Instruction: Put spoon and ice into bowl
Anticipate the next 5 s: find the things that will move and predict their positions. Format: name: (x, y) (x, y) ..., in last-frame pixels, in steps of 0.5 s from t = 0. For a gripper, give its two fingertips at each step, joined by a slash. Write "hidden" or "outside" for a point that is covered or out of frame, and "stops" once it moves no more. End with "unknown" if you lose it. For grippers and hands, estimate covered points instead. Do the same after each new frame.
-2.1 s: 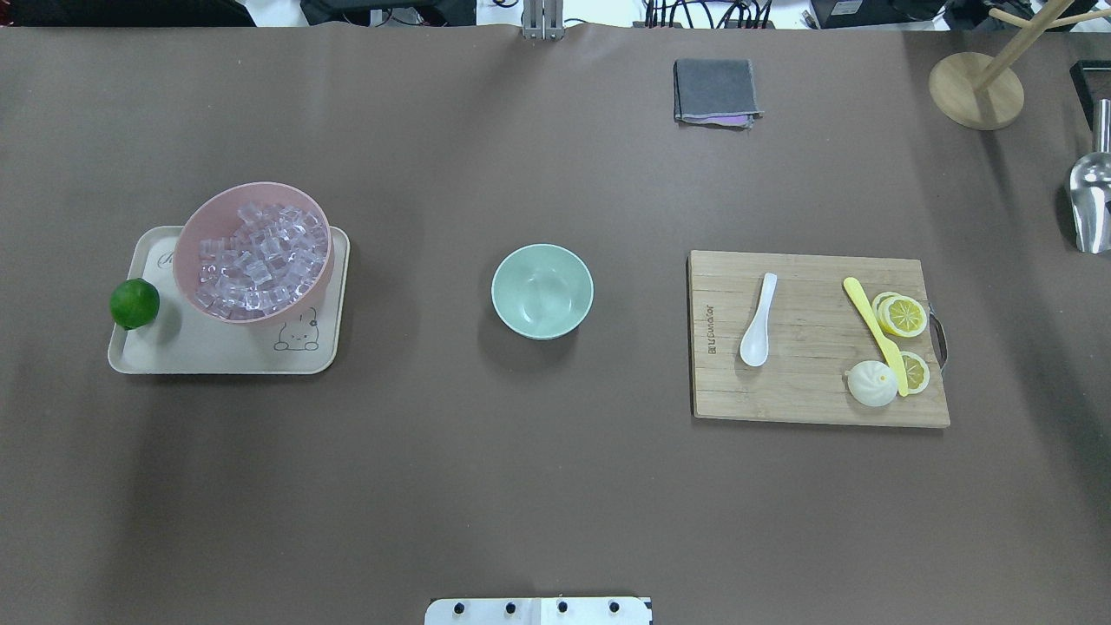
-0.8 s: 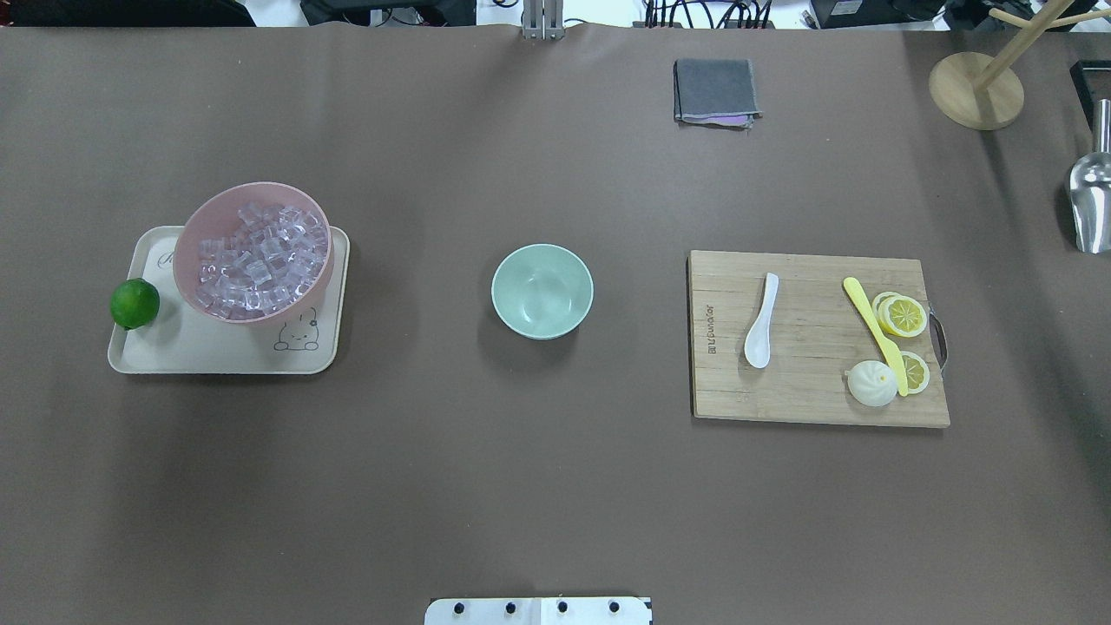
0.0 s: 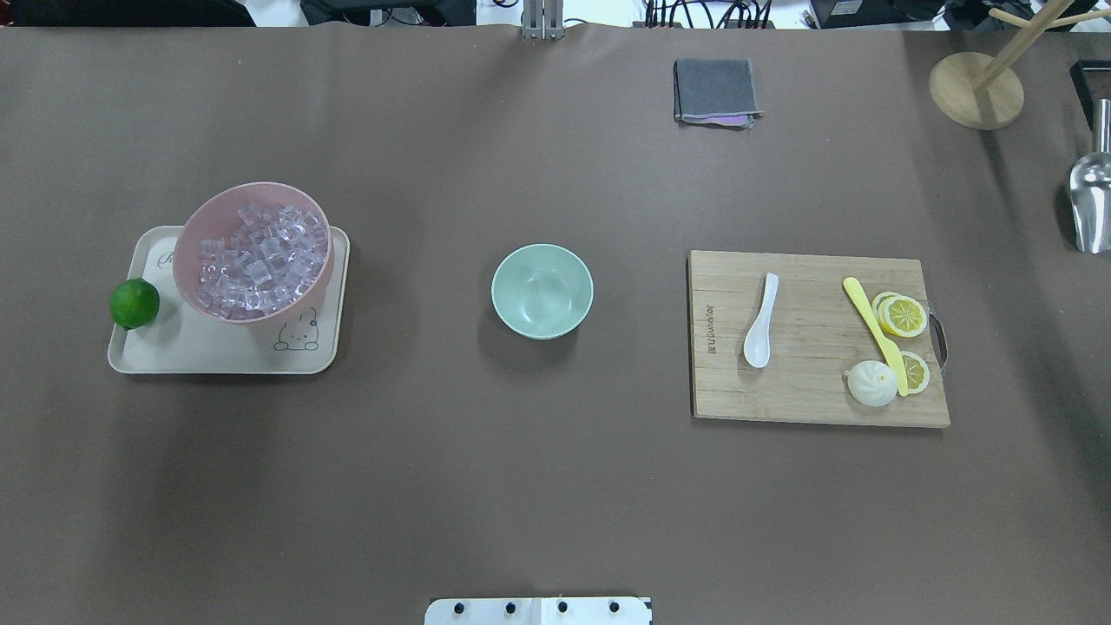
white ceramic spoon: (760, 323) (760, 323) (760, 323) (760, 323) (760, 323) (760, 323) (760, 323) (760, 323) (760, 324) (760, 326) (710, 315)
robot's left gripper: outside outside outside outside outside outside/(4, 182) (104, 182)/(172, 177) (159, 194)/(226, 194) stops
robot's right gripper: outside outside outside outside outside (963, 229)/(1026, 224) (789, 278)/(850, 281) (739, 313)/(790, 317) (737, 305)/(775, 310) (752, 307)/(771, 309) (751, 298)/(755, 299)

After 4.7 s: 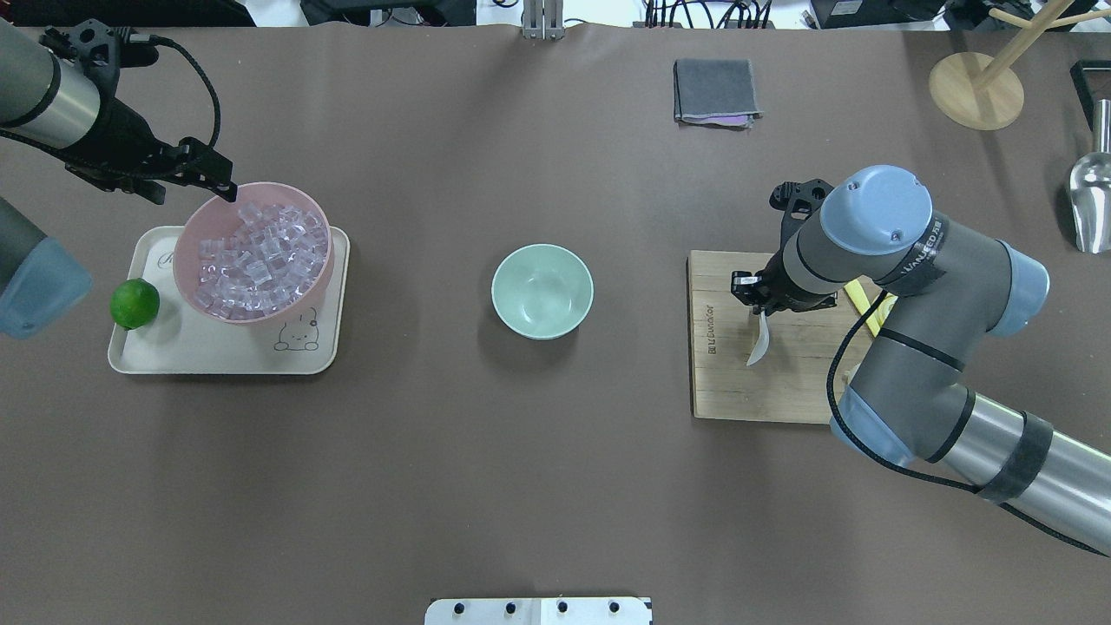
white ceramic spoon: (760, 326) (682, 308) (605, 292) (558, 291) (550, 281) stops
robot's left gripper: (164, 195)/(232, 194) (163, 195)/(231, 194) (162, 199)/(230, 200) (185, 216)/(251, 220) (203, 237)/(265, 243) (212, 251)/(269, 257) (226, 261)/(270, 266) (231, 266)/(270, 271) (238, 275)/(273, 280) (252, 278)/(266, 280) (263, 260)/(278, 262)
robot's right gripper: (760, 308)/(767, 309) (721, 285)/(725, 286) (615, 265)/(620, 267) (574, 270)/(578, 272) (564, 250)/(592, 265) (642, 221)/(701, 243) (787, 207)/(849, 217) (908, 210)/(970, 211) (946, 212)/(1009, 212) (953, 208)/(1016, 209) (965, 206)/(1027, 207)

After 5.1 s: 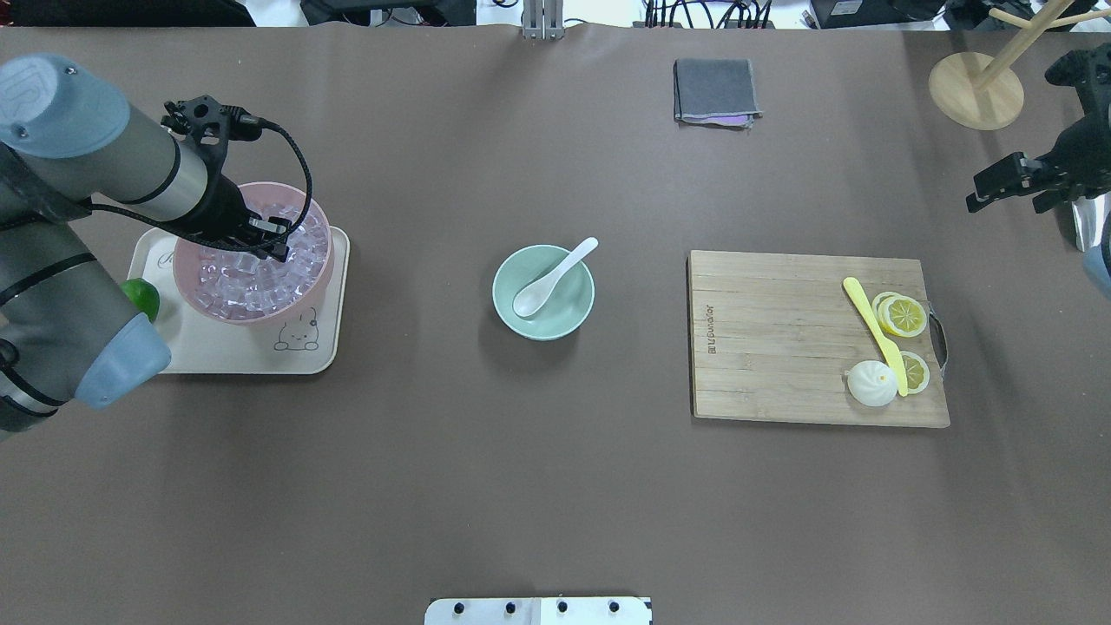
clear ice cube: (283, 254) (371, 241) (512, 258) (531, 313) stops
robot's left gripper: (267, 253)/(282, 256) (349, 238)/(364, 238) (473, 268)/(488, 268) (504, 280)/(529, 278) (384, 262)/(449, 265) (191, 189)/(259, 208) outside/(61, 211) outside outside outside outside
robot's right gripper: (971, 206)/(1034, 206) (1019, 212)/(1082, 209) (1046, 219)/(1108, 214) (1046, 220)/(1108, 215) (1042, 216)/(1104, 210) (1036, 210)/(1098, 203) (1036, 204)/(1098, 198) (1058, 202)/outside (1082, 198)/outside (1101, 200)/outside (1107, 201)/outside

